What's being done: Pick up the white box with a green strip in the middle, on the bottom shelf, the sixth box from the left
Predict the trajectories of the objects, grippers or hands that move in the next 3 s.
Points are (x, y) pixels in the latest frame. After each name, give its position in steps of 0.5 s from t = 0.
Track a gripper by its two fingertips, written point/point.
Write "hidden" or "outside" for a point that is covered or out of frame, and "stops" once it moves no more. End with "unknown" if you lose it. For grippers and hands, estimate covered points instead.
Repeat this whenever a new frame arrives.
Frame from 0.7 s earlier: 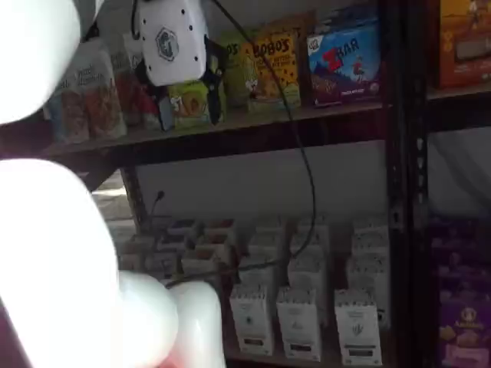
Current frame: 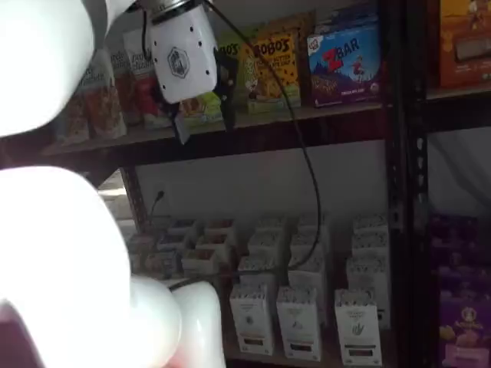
gripper: (186, 135)/(229, 124) (216, 170)/(256, 162) (243, 214)/(281, 209) (262, 256)/(299, 254) (277, 281)/(313, 280) (287, 296)/(320, 293) (293, 303)/(325, 302)

